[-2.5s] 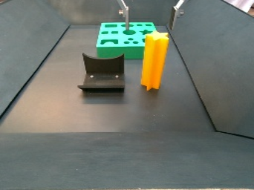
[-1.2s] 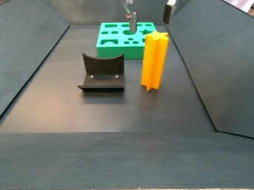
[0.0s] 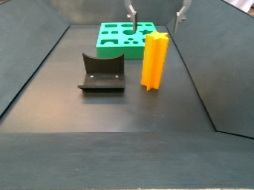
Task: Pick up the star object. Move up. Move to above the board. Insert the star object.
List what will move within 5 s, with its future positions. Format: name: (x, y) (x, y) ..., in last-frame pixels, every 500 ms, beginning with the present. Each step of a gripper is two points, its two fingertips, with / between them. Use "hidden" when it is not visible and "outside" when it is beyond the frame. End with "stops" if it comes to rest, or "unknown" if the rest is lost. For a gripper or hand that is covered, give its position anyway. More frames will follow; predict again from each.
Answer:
yellow star-shaped peg: (154, 61) (154, 61) (154, 61) (154, 61) (157, 60) (158, 60) (160, 58) (160, 51) (167, 37) (180, 18) (172, 5)
gripper: (137, 31)/(172, 32) (138, 34)/(172, 31) (141, 42)/(168, 34) (144, 57)/(163, 45) (150, 54)/(158, 48) (150, 54)/(158, 48) (151, 51)/(160, 46) (152, 43)/(161, 38) (156, 27)/(165, 22) outside outside

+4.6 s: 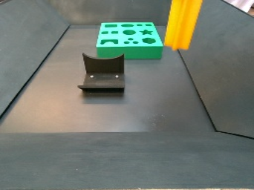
yellow star-shaped peg: (183, 14) (170, 3) (154, 1) hidden hidden hidden hidden hidden hidden hidden (144, 5)

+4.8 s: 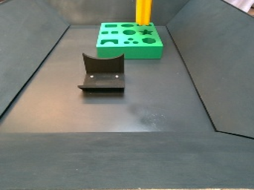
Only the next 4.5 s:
yellow star-shaped peg: (144, 4) (145, 7) (145, 10) (146, 12) (146, 13) (147, 13) (148, 13) (148, 13) (147, 16) (146, 20)
gripper: outside outside outside (144, 0)/(153, 1) (144, 1)/(153, 2) (144, 1)/(153, 2) (146, 1)/(155, 2) (146, 1)/(155, 2) (144, 6)/(153, 7) (142, 12)/(151, 13)

